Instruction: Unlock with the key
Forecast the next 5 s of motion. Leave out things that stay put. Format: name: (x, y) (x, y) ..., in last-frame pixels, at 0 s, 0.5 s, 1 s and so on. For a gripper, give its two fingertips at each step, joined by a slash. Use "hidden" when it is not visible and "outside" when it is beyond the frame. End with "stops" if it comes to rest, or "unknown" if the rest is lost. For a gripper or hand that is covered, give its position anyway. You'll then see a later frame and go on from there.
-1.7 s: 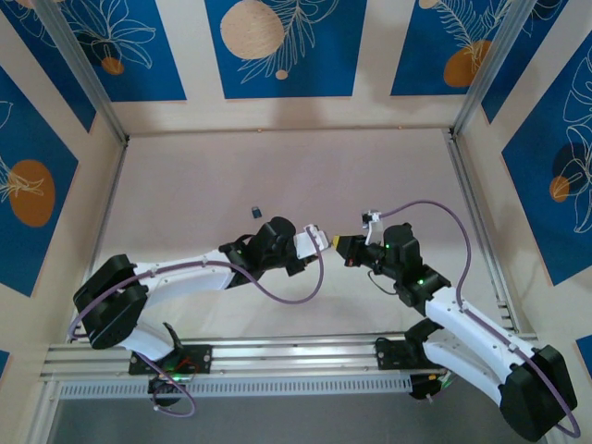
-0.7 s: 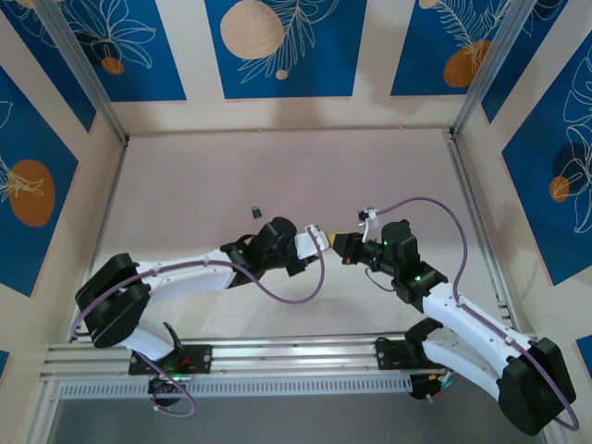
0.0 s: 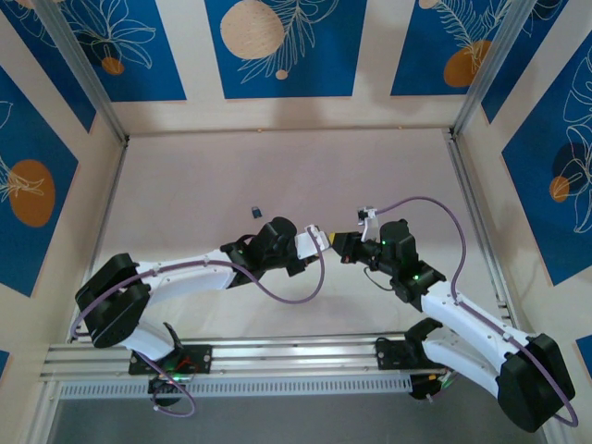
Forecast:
robot's left gripper: (316, 245)/(318, 251) (316, 245)/(318, 251) (315, 244)/(318, 250) (315, 244)/(318, 249) (315, 244)/(318, 250) (314, 246)/(317, 251) (316, 244)/(318, 250) (310, 244)/(312, 249) (304, 242)/(305, 247) stops
robot's right gripper: (331, 235)/(331, 235) (329, 235)/(330, 235) (330, 236)/(330, 236) (331, 238)/(332, 237) (329, 237)/(330, 236) (322, 239)/(323, 239) (325, 238)/(326, 237) (338, 226)/(346, 226) (324, 235)/(328, 236) (312, 236)/(315, 237) (311, 238)/(313, 238)

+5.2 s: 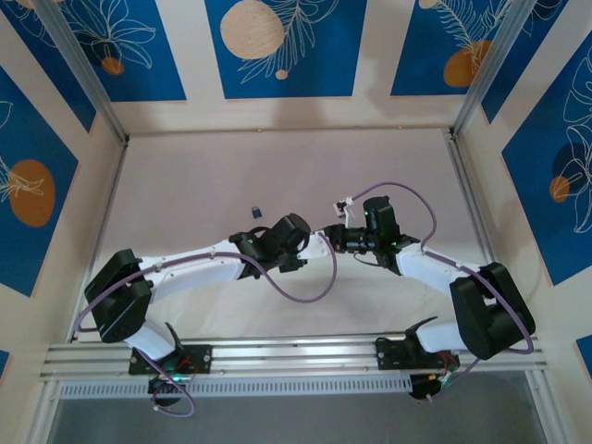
robot's left gripper: (303, 243)/(305, 248) (304, 240)/(305, 246) (303, 237)/(304, 242) (303, 234)/(304, 239) (309, 237)/(310, 242) (312, 243)/(313, 248) (309, 245)/(311, 251) (312, 248)/(313, 254) (312, 251)/(314, 257) stops
robot's right gripper: (311, 238)/(313, 239) (312, 237)/(312, 237) (310, 234)/(311, 235) (310, 232)/(310, 232) (315, 233)/(320, 237) (327, 225)/(335, 232) (338, 222)/(347, 229) (332, 235)/(338, 239) (314, 245)/(320, 248) (311, 248)/(315, 250) (309, 250)/(313, 251)

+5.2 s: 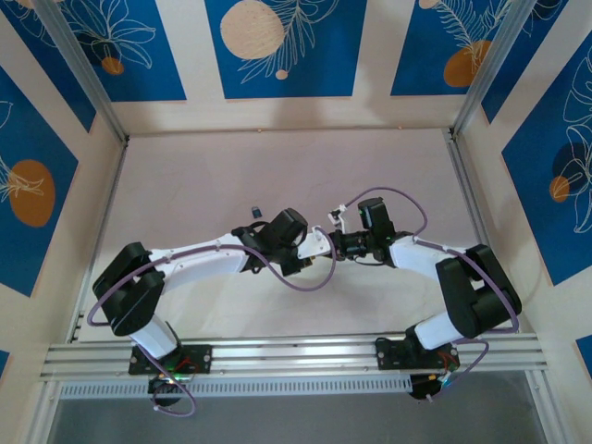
brass padlock with long shackle: hidden hidden hidden hidden (318, 228) (317, 223) (315, 223) (314, 215) stops
robot's left gripper: (308, 254)/(310, 259) (307, 253)/(309, 259) (308, 242)/(314, 262) (294, 236)/(301, 254) (280, 212)/(292, 228) (279, 211)/(292, 226) (280, 210)/(292, 225) (275, 214)/(288, 228) (272, 212)/(286, 227) (257, 203)/(282, 225) (225, 182)/(257, 190)
robot's right gripper: (310, 250)/(312, 251) (311, 250)/(311, 250) (312, 250)/(312, 250) (319, 241)/(320, 241) (331, 219)/(332, 219) (326, 218)/(326, 218) (325, 229)/(325, 229) (327, 210)/(327, 210) (322, 207)/(325, 210) (331, 204)/(339, 209) (327, 207)/(337, 210)

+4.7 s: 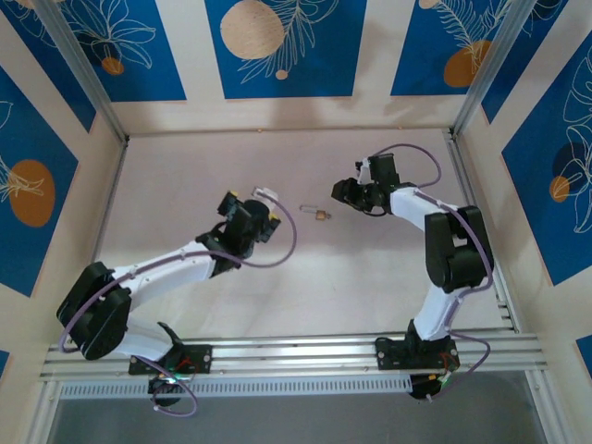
small blue padlock: hidden hidden (256, 213) (256, 213) (255, 215) (256, 237) (267, 251) (268, 250) hidden (268, 250) (268, 250)
robot's left gripper: (237, 196)/(267, 213) (232, 185)/(257, 184) (242, 211)/(259, 206) (251, 216)/(262, 212) (252, 217)/(259, 214) (256, 243)/(265, 241) (269, 257)/(287, 249) (203, 233)/(224, 217) (178, 261)/(199, 242) (171, 265)/(189, 243) (177, 264)/(193, 241)
robot's right gripper: (332, 194)/(342, 199) (330, 217)/(341, 220) (333, 216)/(343, 220) (334, 215)/(344, 218) (334, 214)/(343, 218) (333, 214)/(342, 218) (330, 217)/(340, 220) (277, 241)/(293, 235) (245, 251)/(249, 249) (230, 264)/(233, 262) (229, 269)/(233, 267)

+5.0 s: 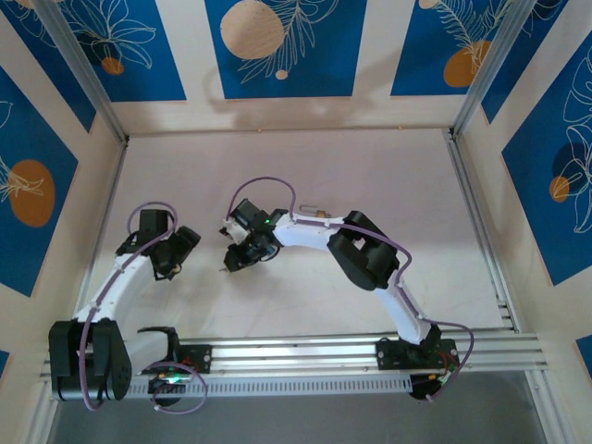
robot's left gripper: (177, 264)/(193, 241) (177, 261)/(193, 238) (179, 262)/(194, 239) (179, 262)/(194, 239) (180, 263)/(194, 240) (179, 264)/(194, 240) (180, 264)/(194, 240) (178, 260)/(192, 237) (175, 249)/(190, 230) (192, 236)/(210, 221) (249, 223)/(268, 224)
robot's right gripper: (229, 269)/(233, 267) (229, 269)/(234, 267) (227, 265)/(232, 262) (228, 264)/(235, 261) (224, 267)/(231, 264) (228, 268)/(232, 266) (228, 268)/(229, 267) (228, 262)/(229, 262) (238, 250)/(238, 250) (262, 237)/(263, 237) (298, 221)/(299, 221)

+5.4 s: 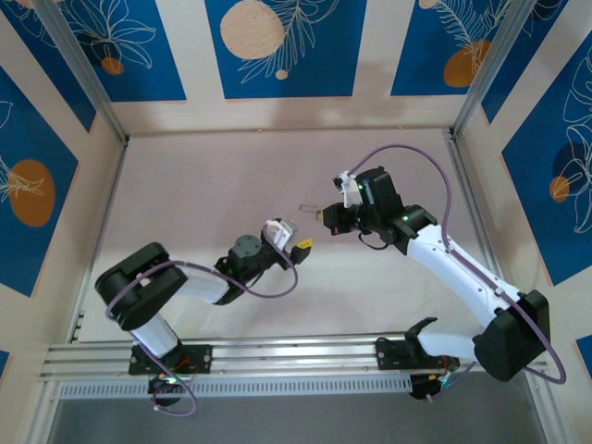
small silver key: hidden (323, 231) (322, 230) (322, 230) (323, 231) (325, 232) (328, 230) (335, 223) (342, 221) stops
robot's left gripper: (294, 224)/(310, 240) (314, 220)/(323, 232) (317, 223)/(325, 235) (322, 229)/(325, 236) (323, 232)/(324, 233) (323, 233)/(324, 233) (325, 233)/(325, 233) (329, 217)/(329, 217) (339, 216)/(339, 217) stops
robot's right gripper: (323, 216)/(323, 216) (326, 225)/(327, 225) (326, 224)/(327, 223) (325, 223)/(325, 223) (326, 225)/(326, 225) (330, 223)/(331, 223) (334, 217)/(344, 218) (354, 212)/(361, 220) (350, 209)/(355, 220) (348, 214)/(350, 222) (346, 218)/(347, 221)

